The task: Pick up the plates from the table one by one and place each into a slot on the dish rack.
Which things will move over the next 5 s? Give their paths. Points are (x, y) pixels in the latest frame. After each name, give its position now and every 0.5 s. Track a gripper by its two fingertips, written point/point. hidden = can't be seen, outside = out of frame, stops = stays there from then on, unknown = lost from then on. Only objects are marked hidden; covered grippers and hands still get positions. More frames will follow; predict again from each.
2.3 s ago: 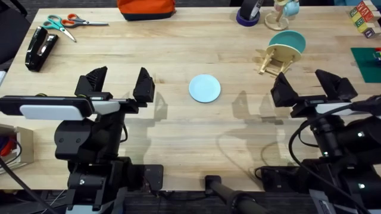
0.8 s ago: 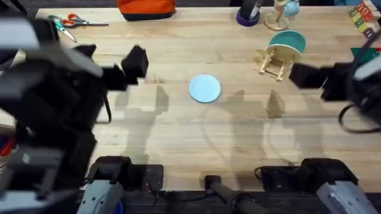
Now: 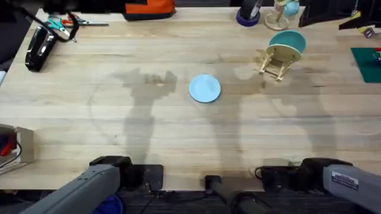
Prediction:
robot's left gripper: outside outside outside outside (139, 8)/(139, 8) (169, 17)/(169, 17) (170, 15)/(170, 15) (178, 36)/(178, 36) (186, 43)/(186, 43) (197, 53)/(197, 53) (196, 61)/(196, 61)

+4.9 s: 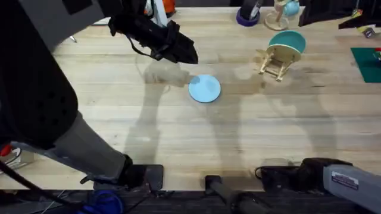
robot's left gripper: (196, 60)/(196, 60) (191, 66)/(191, 66) (192, 76)/(192, 76) (192, 80)/(192, 80) (194, 86)/(194, 86) (196, 87)/(196, 87) stops
robot's right gripper: (304, 22)/(342, 25) (304, 22)/(342, 25) (304, 22)/(342, 25) (304, 22)/(342, 25) (304, 22)/(342, 25) (304, 22)/(342, 25) (304, 22)/(342, 25) (304, 20)/(340, 28) (279, 31)/(304, 50) (257, 35)/(279, 55) (220, 65)/(241, 79)

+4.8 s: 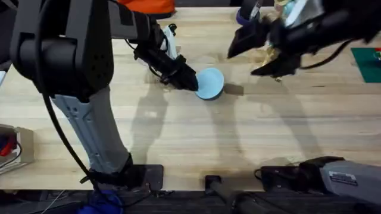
light blue plate: (209, 83) (209, 83) (209, 83) (209, 83) (209, 83) (209, 82) (208, 81) (214, 72) (224, 56) (235, 41) (246, 30)
robot's left gripper: (196, 88)/(197, 88) (196, 88)/(197, 88) (196, 88)/(197, 88) (196, 88)/(197, 88) (196, 88)/(197, 88) (196, 88)/(197, 88) (196, 87)/(196, 87) (191, 63)/(191, 63) (156, 30)/(164, 30) (134, 27)/(166, 31) (131, 34)/(164, 38)
robot's right gripper: (231, 56)/(253, 71) (218, 75)/(239, 87) (216, 75)/(236, 87) (211, 74)/(229, 87) (205, 75)/(221, 85) (210, 78)/(216, 82) (213, 79)/(213, 79) (213, 79)/(213, 79) (225, 72)/(225, 72) (242, 35)/(242, 35) (247, 25)/(247, 24)

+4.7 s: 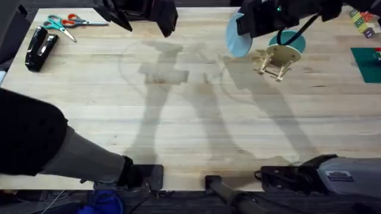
light blue plate: (239, 35) (251, 26) (303, 32) (327, 51) (327, 51) (312, 44) (302, 46) (296, 49) (293, 51) (290, 54) (284, 60)
robot's right gripper: (243, 30)/(243, 30) (252, 18)/(252, 18) (305, 24)/(306, 24) (332, 49)/(332, 49) (332, 48)/(332, 48) (314, 39)/(314, 38) (309, 35)/(309, 35) (291, 47)/(291, 47) (289, 48)/(289, 48) (289, 50)/(289, 50) (281, 57)/(281, 56)

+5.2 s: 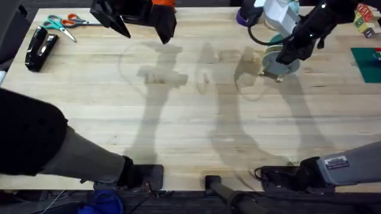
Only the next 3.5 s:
robot's right gripper: (279, 59)/(279, 59) (278, 63)/(280, 56) (278, 63)/(280, 56) (285, 52)/(289, 45) (296, 42)/(301, 33) (285, 54)/(301, 21) (253, 37)/(277, 11) (255, 13)/(288, 8)

